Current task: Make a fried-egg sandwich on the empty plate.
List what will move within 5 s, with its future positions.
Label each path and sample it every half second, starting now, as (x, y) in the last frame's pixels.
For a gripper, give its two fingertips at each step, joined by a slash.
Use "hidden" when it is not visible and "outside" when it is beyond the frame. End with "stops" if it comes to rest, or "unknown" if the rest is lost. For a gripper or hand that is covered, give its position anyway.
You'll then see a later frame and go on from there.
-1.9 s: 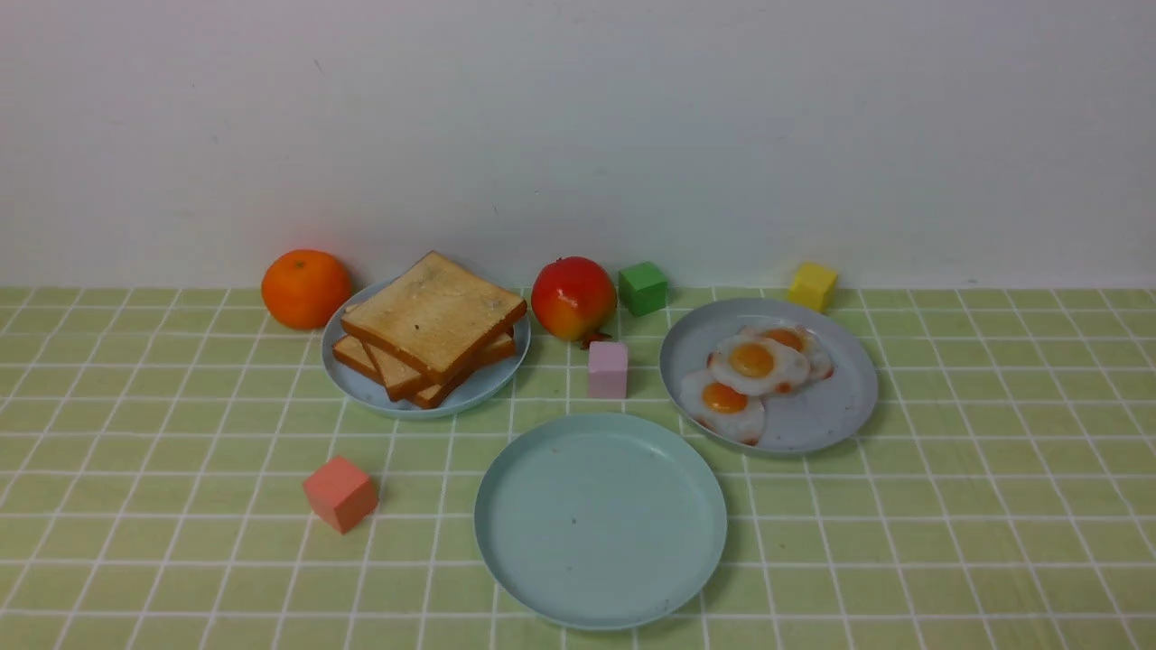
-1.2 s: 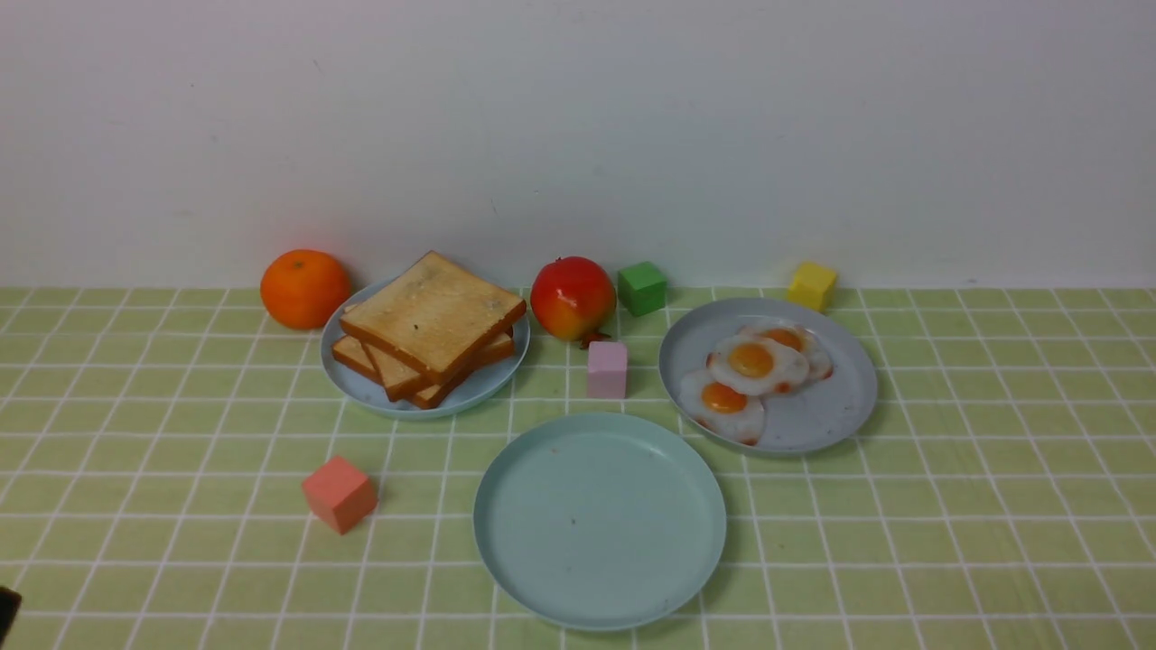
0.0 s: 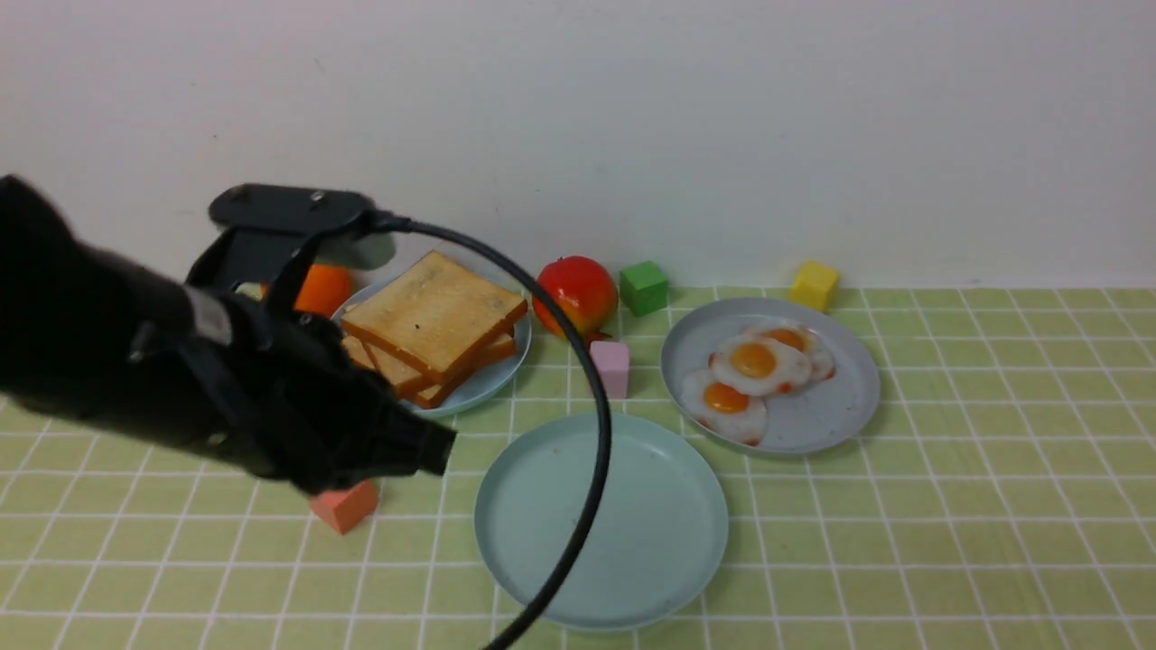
toast slice: (433, 316) (433, 316) (433, 316) (432, 319) (409, 291) (547, 436) (585, 498) (589, 524) stops
robot's left gripper: (411, 457)/(411, 457) (488, 343)/(488, 343) (456, 304)/(492, 321) (467, 322)/(494, 338) (463, 295)/(466, 297) (629, 445)/(633, 448) (651, 503)/(654, 507) (623, 497)/(658, 544) (638, 296)/(655, 307) (321, 422)/(321, 422) (321, 426)/(321, 426)
robot's right gripper: outside outside outside outside outside outside outside outside (1001, 442)/(1027, 439) (827, 351)/(860, 374) (782, 368)/(814, 398)

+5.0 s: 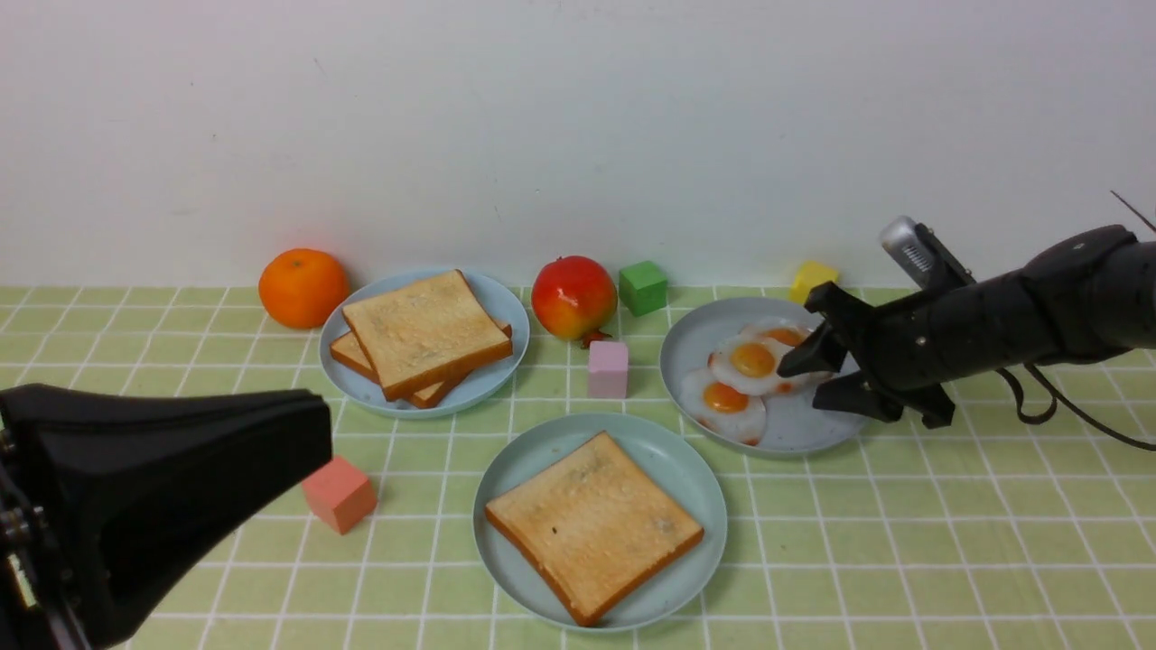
fried egg: (759, 365) (759, 365) (755, 362) (753, 361) (753, 361) (753, 361) (751, 361) (746, 360) (746, 354) (692, 408) (638, 462)
robot's left gripper: (321, 426)/(321, 426) (320, 401)/(320, 401) (321, 400)/(321, 400) (321, 401)/(321, 401) (321, 401)/(321, 401) (347, 412)/(347, 412) (347, 413)/(347, 413) (347, 413)/(347, 413) (350, 419)/(350, 419) (335, 483)/(335, 483) (310, 478)/(310, 478)
robot's right gripper: (782, 368)/(814, 398) (783, 369)/(813, 399) (777, 365)/(806, 396) (776, 362)/(806, 389) (774, 329)/(813, 348) (769, 381)/(807, 405) (765, 363)/(800, 387) (762, 362)/(789, 382) (776, 346)/(786, 353) (807, 297)/(818, 302) (621, 448)/(631, 453)

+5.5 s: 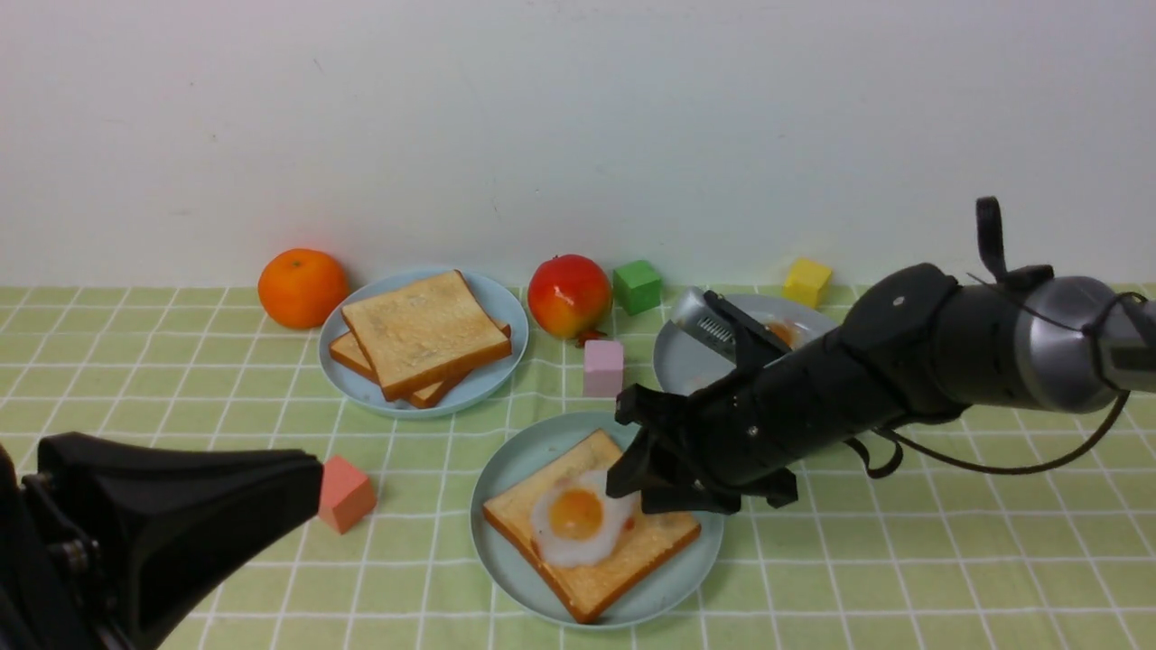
toast slice: (426, 334) (426, 334) (426, 334) (428, 334) (430, 334) (432, 334) (427, 298) (530, 402) (571, 460) (586, 492) (589, 499)
robot's left gripper: (309, 480)/(309, 480) (390, 555)/(390, 556) (443, 408)/(443, 408) (430, 322)/(460, 346) (439, 350)/(474, 392) (457, 360)/(460, 365) (451, 310)/(455, 314) (561, 391)/(566, 396) (618, 483)/(623, 489) (628, 502)/(633, 507) (623, 496)/(648, 522)
robot's right gripper: (610, 485)/(639, 499) (874, 414)/(894, 414) (1098, 353)/(1099, 353) outside (1139, 518)/(1142, 516) (1114, 527)/(1119, 525) (1112, 527)/(1117, 524) outside outside stops

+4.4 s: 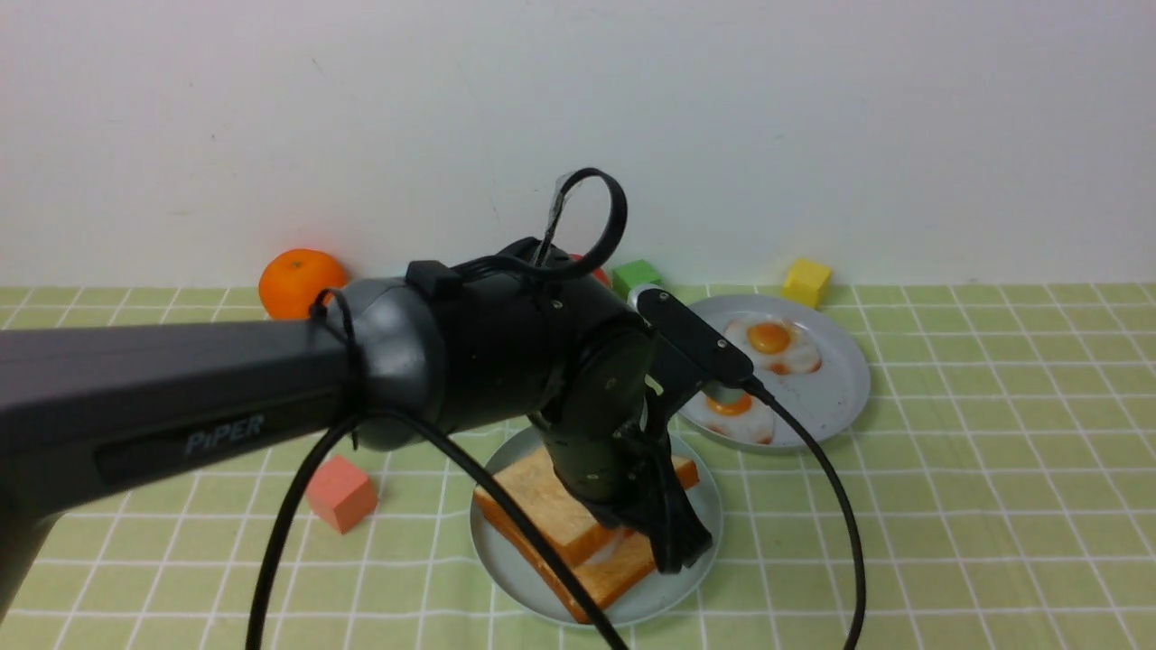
robot's left gripper: (627, 501)/(633, 507) (626, 499)/(643, 517) (625, 458)/(662, 492) (404, 217)/(404, 217) (230, 617)/(230, 617) outside outside outside outside outside outside

